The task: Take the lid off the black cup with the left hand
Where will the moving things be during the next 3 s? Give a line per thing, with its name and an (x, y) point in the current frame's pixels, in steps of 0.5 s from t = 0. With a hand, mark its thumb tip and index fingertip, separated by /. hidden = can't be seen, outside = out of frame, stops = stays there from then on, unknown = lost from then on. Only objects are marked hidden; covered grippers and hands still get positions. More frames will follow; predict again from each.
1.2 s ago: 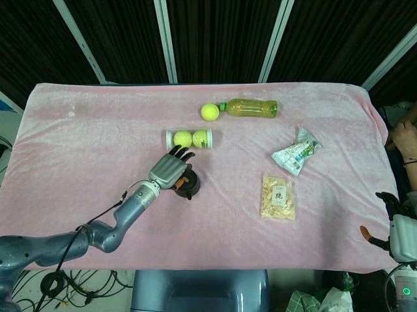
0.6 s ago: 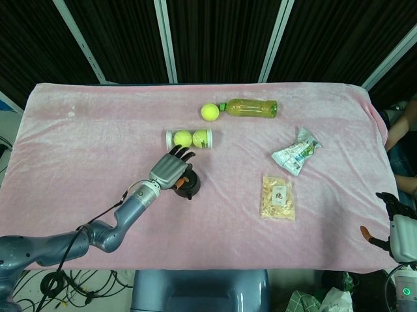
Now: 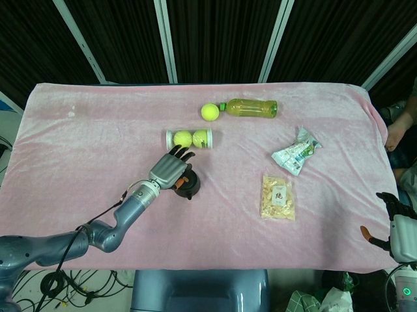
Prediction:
round black lid: (186, 179) (188, 177) (179, 170) (152, 175) (155, 181) stops
left robot hand: (182, 180)/(188, 174) (185, 177)/(190, 171) (176, 170)/(180, 163) (150, 175)/(154, 169) (152, 182)/(156, 176) (152, 180)/(163, 150) (97, 203)/(104, 163)

